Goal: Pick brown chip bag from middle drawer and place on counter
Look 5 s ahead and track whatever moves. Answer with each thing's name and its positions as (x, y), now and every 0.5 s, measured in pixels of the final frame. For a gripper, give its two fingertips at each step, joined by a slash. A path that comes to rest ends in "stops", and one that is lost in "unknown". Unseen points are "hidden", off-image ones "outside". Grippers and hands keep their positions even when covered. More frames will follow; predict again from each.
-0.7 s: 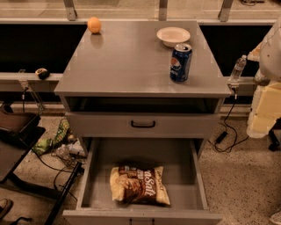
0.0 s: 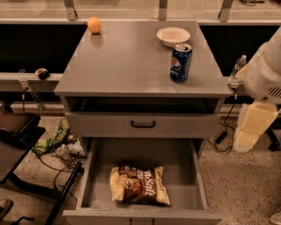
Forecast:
robot gripper: (241, 149)/(238, 76) (218, 172)/(217, 107) (209, 178)/(210, 116) (204, 179)/(207, 118) (189, 187)/(192, 132) (170, 194)/(175, 146) (158, 197)/(164, 153) (149, 198)/(157, 157) (139, 198)/(147, 163) (132, 196)/(140, 170) (131, 192)/(137, 173)

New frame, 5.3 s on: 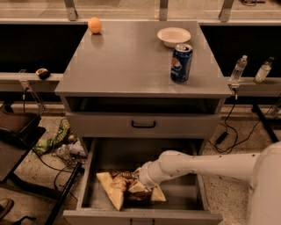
brown chip bag: (132, 188) (138, 174) (143, 160) (144, 143) (144, 131) (140, 125) (130, 101) (120, 73) (112, 44) (109, 40) (110, 43)
robot gripper: (130, 190)/(134, 175) (137, 176)/(140, 161) (144, 162)/(146, 147) (145, 144)/(148, 127) (145, 133)/(148, 116) (141, 127)/(143, 110) (131, 103)/(133, 87) (122, 75)/(124, 61) (114, 46)/(117, 33) (111, 41)/(114, 29) (110, 41)/(113, 28)

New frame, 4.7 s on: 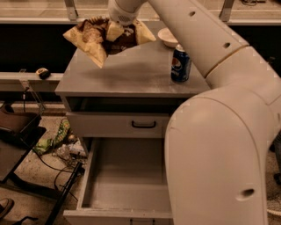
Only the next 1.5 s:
brown chip bag: (108, 38) (111, 45) (115, 52) (118, 57)
robot gripper: (110, 40)/(113, 28) (110, 42)/(113, 28) (110, 45)/(113, 27) (110, 47)/(113, 27)

